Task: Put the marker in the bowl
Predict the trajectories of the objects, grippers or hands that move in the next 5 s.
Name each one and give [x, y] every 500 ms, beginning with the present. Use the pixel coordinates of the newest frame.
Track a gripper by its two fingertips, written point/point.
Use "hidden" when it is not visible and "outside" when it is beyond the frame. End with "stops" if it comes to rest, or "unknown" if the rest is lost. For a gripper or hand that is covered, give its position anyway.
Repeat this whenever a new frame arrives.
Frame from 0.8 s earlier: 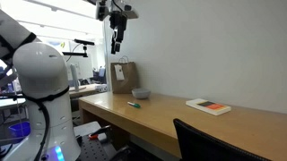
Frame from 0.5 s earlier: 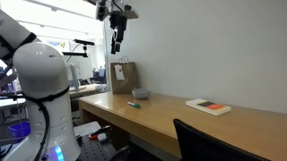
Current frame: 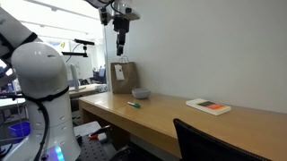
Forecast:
white marker with green cap: [134, 105] [134, 105] [134, 105] [134, 105] [134, 105] [134, 105] [134, 103] [138, 91] [141, 87] [142, 86] hidden
gripper: [122, 54]/[119, 56] [127, 72]/[129, 70] [133, 89]/[139, 86] [133, 99]/[141, 97] [133, 102]/[141, 99] [134, 106]/[140, 104] [136, 105]/[138, 104] [139, 94]/[141, 93] [143, 86]/[145, 85] [144, 88]/[146, 87] [143, 86]/[145, 85]

